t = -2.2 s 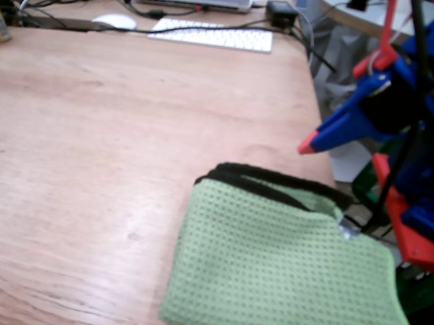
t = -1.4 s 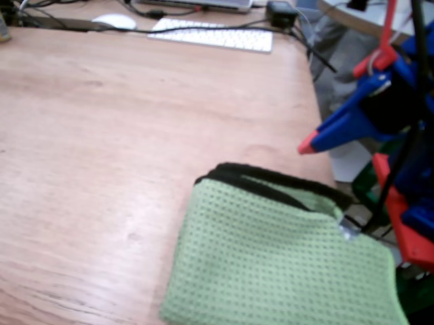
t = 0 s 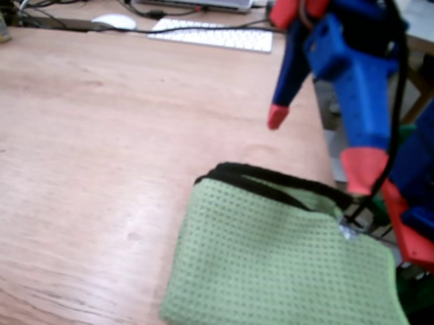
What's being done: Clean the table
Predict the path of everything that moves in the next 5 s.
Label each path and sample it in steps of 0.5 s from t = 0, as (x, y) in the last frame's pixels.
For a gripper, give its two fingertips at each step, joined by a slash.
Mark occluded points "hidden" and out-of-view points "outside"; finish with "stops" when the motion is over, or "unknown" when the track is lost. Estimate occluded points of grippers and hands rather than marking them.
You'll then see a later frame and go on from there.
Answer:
green waffle cloth: (279, 257) (276, 249) (273, 241) (268, 190) (263, 108) (254, 45) (229, 37) (164, 180) (146, 227) (200, 103) hidden
blue gripper with red tips: (359, 198)/(272, 128) (311, 206)/(258, 159) (263, 215)/(245, 189) (249, 173)/(247, 161) (258, 98)/(258, 92) outside outside (152, 161)/(154, 149) (135, 213)/(138, 201) (198, 94)/(200, 89) outside

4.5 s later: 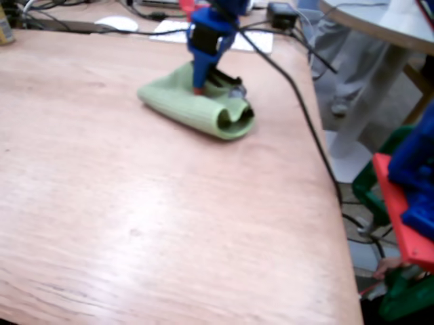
green waffle cloth: (200, 103) hidden hidden (37, 247) (40, 218) (75, 166) (157, 107) (239, 47) (264, 96) (260, 182) (265, 215)
blue gripper with red tips: (198, 94)/(200, 89) outside outside (34, 210)/(43, 198) (39, 189)/(48, 179) (80, 144)/(85, 138) (166, 84)/(169, 81) (253, 24)/(252, 23) (271, 77)/(267, 68) (252, 167)/(248, 150) (247, 202)/(244, 183)

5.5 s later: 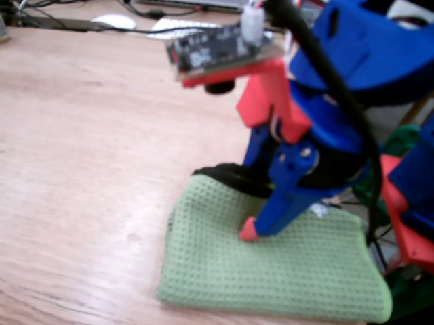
green waffle cloth: (270, 247) (269, 242) stops
blue gripper with red tips: (241, 238)/(239, 215) (253, 158)/(233, 109) (285, 117)/(267, 76) (318, 134)/(316, 128) (304, 150)/(302, 146) (301, 153)/(299, 150) stops

